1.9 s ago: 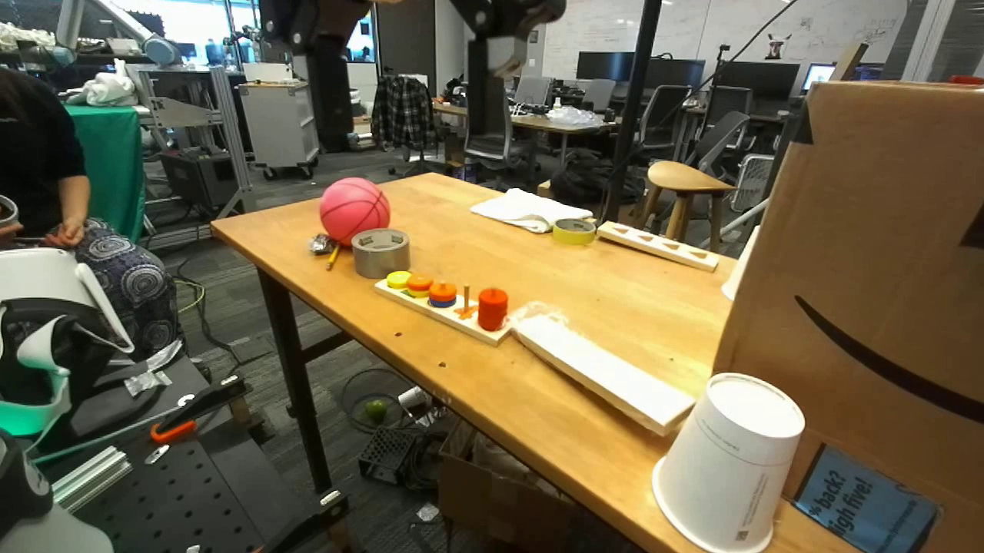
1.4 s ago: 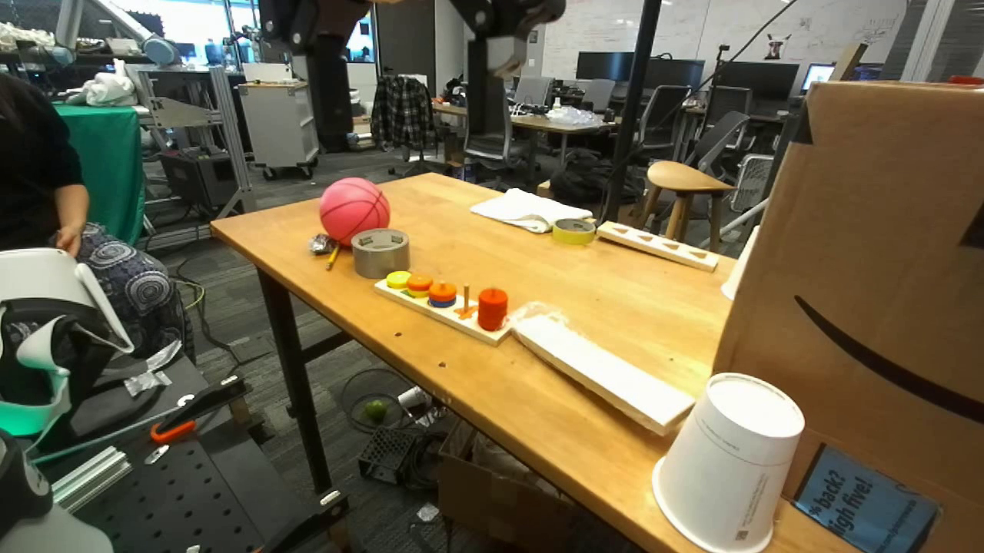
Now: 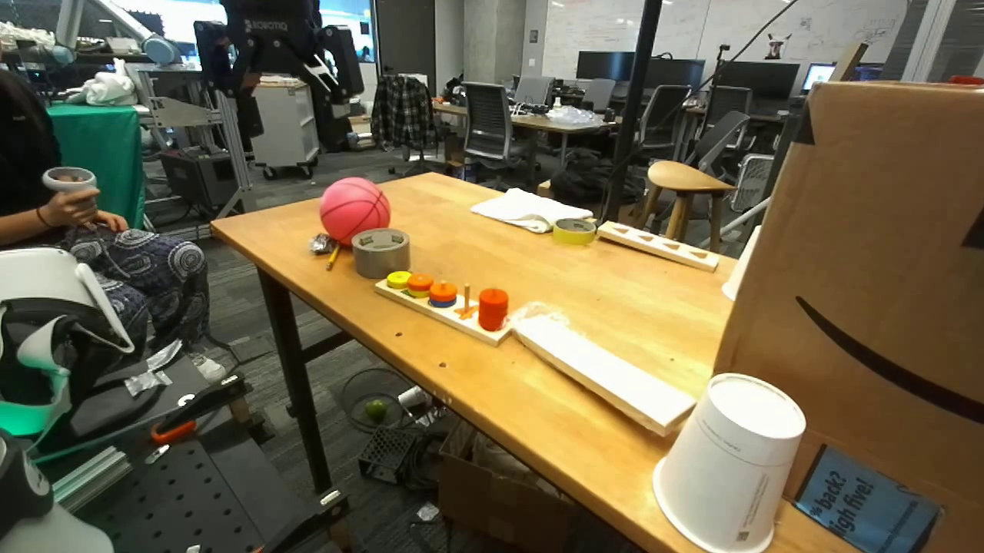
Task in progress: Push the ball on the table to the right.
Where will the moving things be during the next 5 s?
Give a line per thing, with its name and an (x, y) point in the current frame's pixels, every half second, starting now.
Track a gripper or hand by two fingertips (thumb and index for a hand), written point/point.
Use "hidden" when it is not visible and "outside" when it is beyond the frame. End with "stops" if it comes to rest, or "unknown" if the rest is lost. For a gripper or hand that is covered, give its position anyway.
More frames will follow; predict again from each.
pink toy basketball: (354, 212) (354, 212) (354, 212) (354, 212) (354, 212) (354, 212) (354, 212) (354, 212) (354, 213) (355, 213) (374, 215)
human hand (with controller) on the left: (74, 186)/(98, 190) (113, 197)/(134, 197) (140, 210)/(158, 214) (141, 222)/(159, 229) (130, 232)/(150, 239) (118, 238)/(140, 243) (127, 250)/(147, 254) (137, 263)/(156, 267) (139, 273)/(159, 276) (141, 284)/(162, 285) (149, 212)/(170, 210)
human hand (without controller) on the right: (95, 221)/(117, 230) (115, 224)/(133, 229) (116, 225)/(135, 229) (110, 226)/(129, 229) (107, 226)/(125, 229) (113, 223)/(134, 226) stops
gripper: (337, 141)/(261, 137) (307, 140)/(238, 136) (269, 143)/(204, 146) (301, 147)/(252, 157) (336, 158)/(309, 173) (301, 181)/(280, 192) (291, 178)/(275, 193) (312, 184)/(297, 200) (312, 187)/(293, 200) (333, 186)/(315, 200) (364, 193)/(344, 206)

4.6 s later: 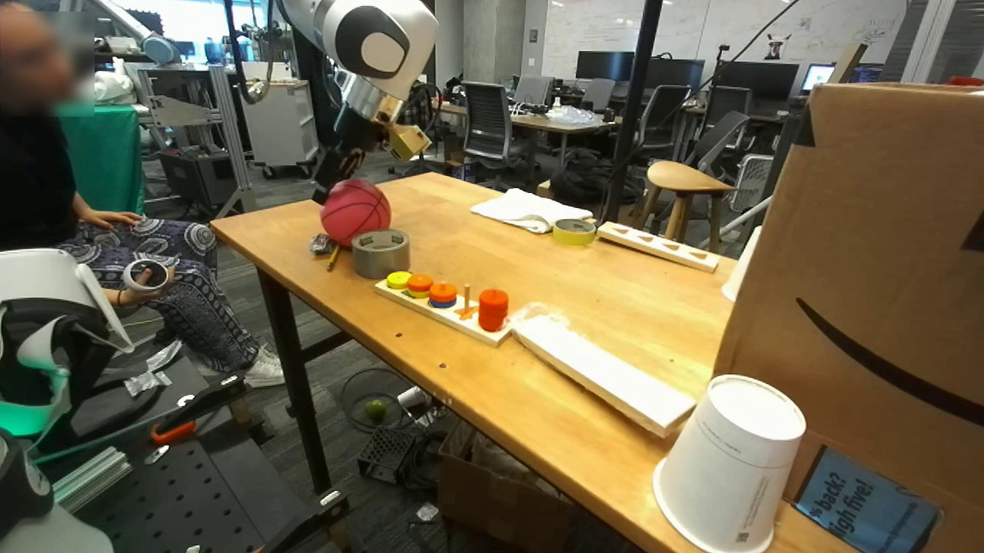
pink toy basketball: (355, 214) (379, 215) (420, 209) (412, 197) (387, 183) (374, 180) (384, 187) (398, 198) stops
human hand (with controller) on the left: (141, 286)/(163, 287) (147, 198)/(167, 195) (95, 178)/(120, 175) (116, 196)/(140, 193) (132, 198)/(155, 195) (144, 194)/(166, 189) (166, 200)/(186, 195) (196, 225)/(214, 222) (202, 249)/(221, 248) (184, 263)/(203, 261) (153, 286)/(176, 290)
gripper: (338, 190)/(319, 203) (384, 184)/(365, 196) (478, 93)/(450, 109) (460, 94)/(417, 111) (385, 123)/(337, 136) (354, 121)/(305, 134) (345, 107)/(299, 122) (355, 114)/(312, 126) (375, 143)/(334, 150) (385, 173)/(345, 177) (401, 176)/(361, 180)

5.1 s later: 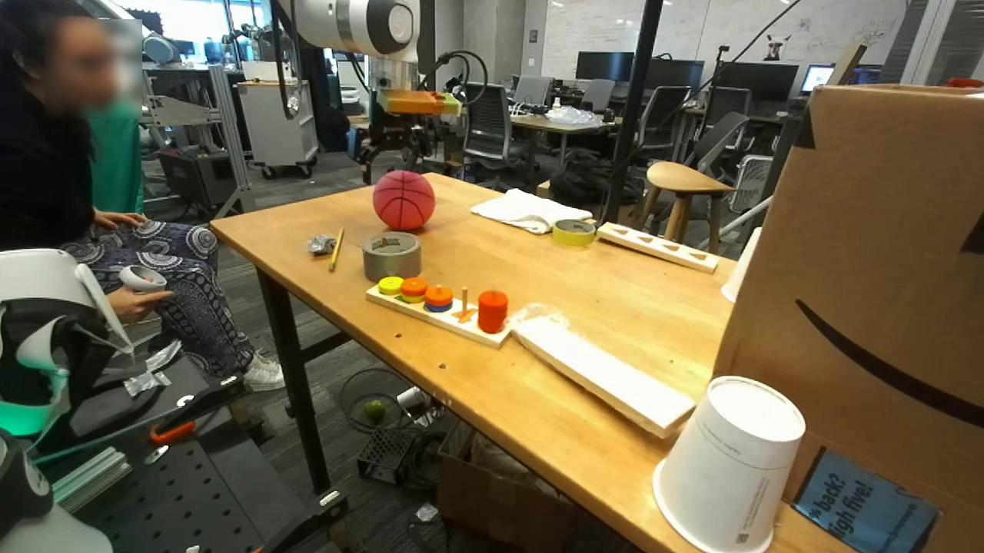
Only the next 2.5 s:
pink toy basketball: (403, 201) (494, 218) (640, 237) (699, 251) (700, 280) (687, 301)
human hand (with controller) on the left: (149, 289)/(172, 293) (92, 239)/(117, 251) (89, 206)/(114, 210) (106, 217)/(136, 221) (113, 225)/(141, 225) (105, 226)/(132, 226)
gripper: (412, 180)/(372, 184) (555, 212)/(510, 223) (636, 145)/(584, 170) (543, 137)/(492, 161) (472, 155)/(422, 172) (460, 166)/(408, 179)

